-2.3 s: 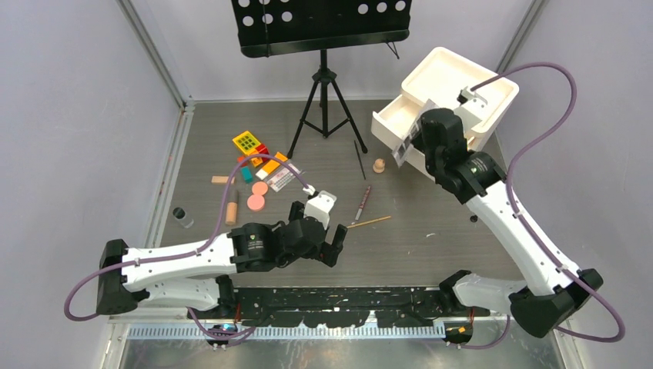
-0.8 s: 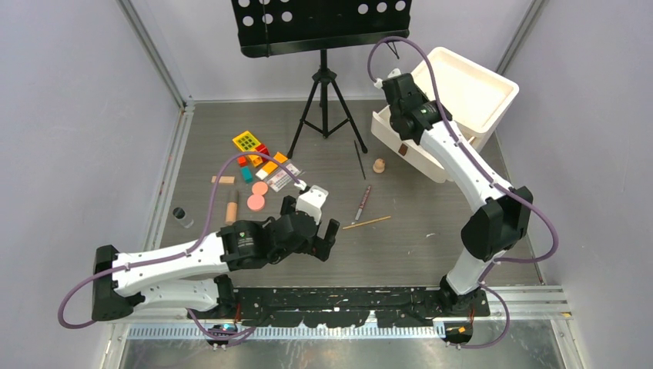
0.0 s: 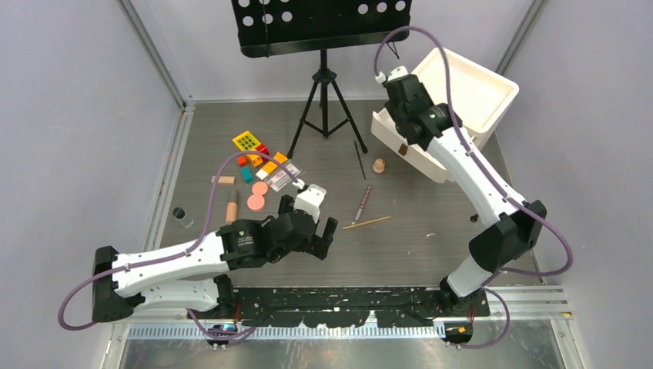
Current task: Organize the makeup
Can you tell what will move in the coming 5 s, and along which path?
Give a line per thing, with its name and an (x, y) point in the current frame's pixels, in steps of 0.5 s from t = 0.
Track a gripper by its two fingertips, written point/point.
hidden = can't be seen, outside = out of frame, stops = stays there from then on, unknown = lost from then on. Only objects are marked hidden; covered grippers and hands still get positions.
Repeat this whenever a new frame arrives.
robot's left gripper: (301, 221)/(331, 237) (288, 222)/(319, 233) (287, 228)/(317, 240) (288, 228)/(318, 239) (273, 222)/(305, 224) (238, 234)/(267, 218) (218, 222)/(244, 203) (219, 208)/(243, 194) (217, 209)/(241, 196) (231, 200)/(258, 188) (245, 191)/(272, 185)
robot's right gripper: (414, 124)/(431, 114) (404, 123)/(427, 123) (398, 163)/(423, 165) (398, 174)/(425, 178) (400, 180)/(429, 183) (393, 187)/(420, 188) (387, 189)/(413, 189) (387, 189)/(412, 189) (392, 186)/(417, 187) stops

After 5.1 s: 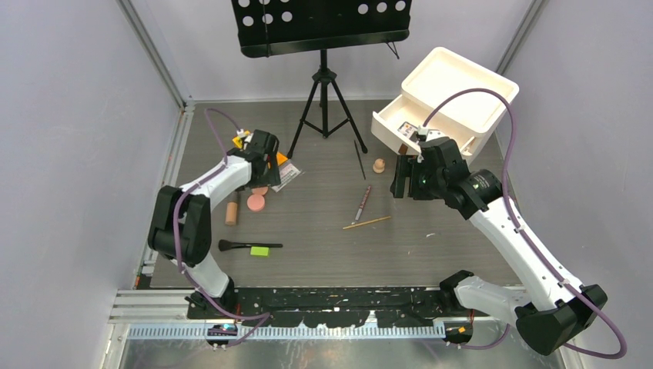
round pink puff: (259, 189) (259, 189) (259, 189) hidden hidden hidden hidden hidden hidden hidden (433, 156)
robot's left gripper: (245, 188)/(271, 184) (252, 186)/(271, 187) (254, 187)/(269, 188) (262, 188)/(264, 188) (261, 185)/(262, 185) (284, 183)/(284, 184) (341, 180)/(341, 181) (415, 143)/(416, 143) (432, 145)/(432, 146) (424, 131)/(443, 156) (346, 132)/(375, 153)
robot's right gripper: (393, 188)/(418, 189) (393, 188)/(418, 189) (393, 188)/(418, 189) (393, 188)/(418, 189) (394, 189)/(419, 190) (408, 184)/(433, 187) (433, 174)/(460, 181) (481, 177)/(504, 189) (482, 181)/(506, 193) (480, 182)/(504, 194) (473, 182)/(497, 194)

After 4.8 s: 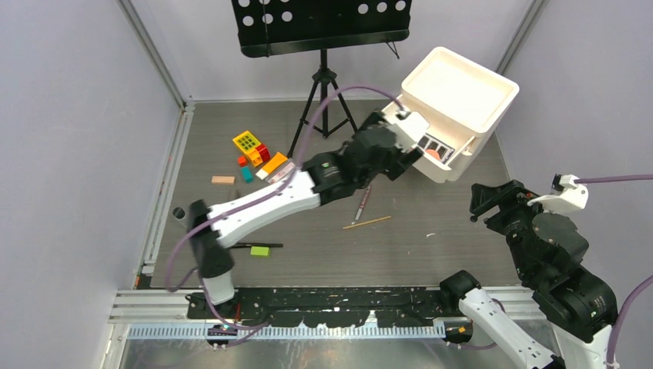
robot's left gripper: (377, 130)/(402, 154) (281, 155)/(312, 163) (247, 174)/(278, 173) (243, 183)/(273, 181) (242, 182)/(271, 179) (233, 174)/(263, 168) (230, 173)/(260, 166) (233, 170)/(263, 164) (229, 184)/(259, 179) (239, 170)/(268, 164) (248, 159)/(274, 153)
robot's right gripper: (475, 183)/(499, 195) (456, 177)/(480, 187) (419, 171)/(440, 177) (369, 191)/(389, 189) (362, 200)/(382, 195) (364, 201)/(385, 197) (365, 208)/(390, 201) (366, 212)/(394, 204) (368, 209)/(396, 201) stops

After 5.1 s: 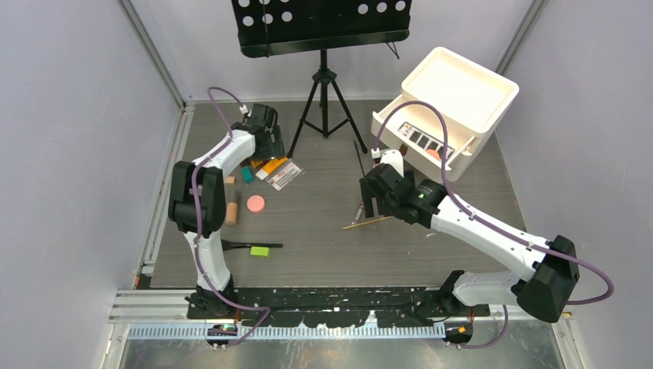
thin black makeup brush: (359, 160) (359, 160) (359, 160) (359, 160) (359, 160) (359, 160) (359, 160) (357, 161) (348, 165) (326, 190) (310, 211)
robot's left gripper: (251, 163)/(277, 158) (256, 153)/(281, 146) (258, 158)/(282, 152) (259, 166)/(283, 160) (273, 163)/(296, 158) (337, 164)/(361, 163) (345, 158)/(365, 155) (349, 162)/(365, 161) (346, 167)/(349, 167) (324, 196)/(325, 196) (305, 216)/(306, 216)
robot's right gripper: (371, 206)/(400, 200) (369, 209)/(398, 203) (368, 210)/(397, 204) (372, 207)/(401, 202) (383, 198)/(413, 197) (392, 194)/(423, 195) (395, 194)/(427, 197) stops

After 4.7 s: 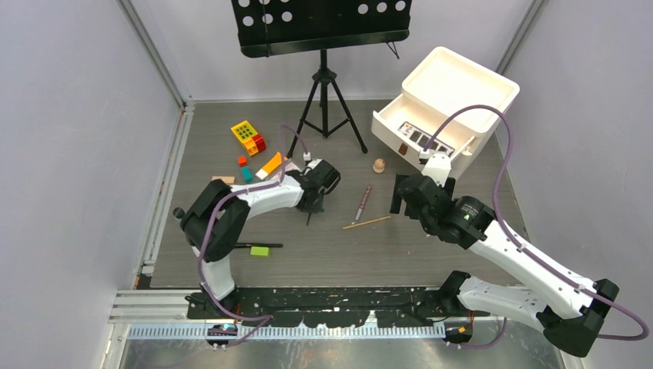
thin black makeup brush: (312, 206) (307, 215) (308, 216) (308, 216) (308, 216) (308, 216) (308, 216) hidden (314, 218) (310, 223) (311, 212)

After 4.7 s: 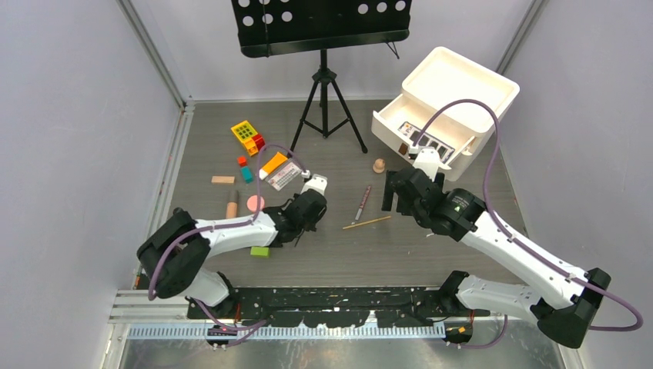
thin black makeup brush: (306, 227) (339, 179) (397, 134) (422, 137) stops
robot's left gripper: (309, 215)/(310, 215) (339, 165)/(340, 165) (398, 134)/(399, 134) (423, 116)/(424, 115) (421, 119)/(430, 113) (408, 125)/(423, 120) (358, 163)/(379, 172) (358, 221)/(368, 237) (367, 211)/(374, 229) (369, 216)/(374, 229) (371, 221)/(372, 223)
robot's right gripper: (388, 197)/(419, 199) (424, 176)/(457, 184) (498, 177)/(525, 196) (517, 186)/(540, 207) (521, 191)/(545, 211) (521, 194)/(546, 214) (492, 191)/(521, 206) (466, 190)/(496, 201) stops

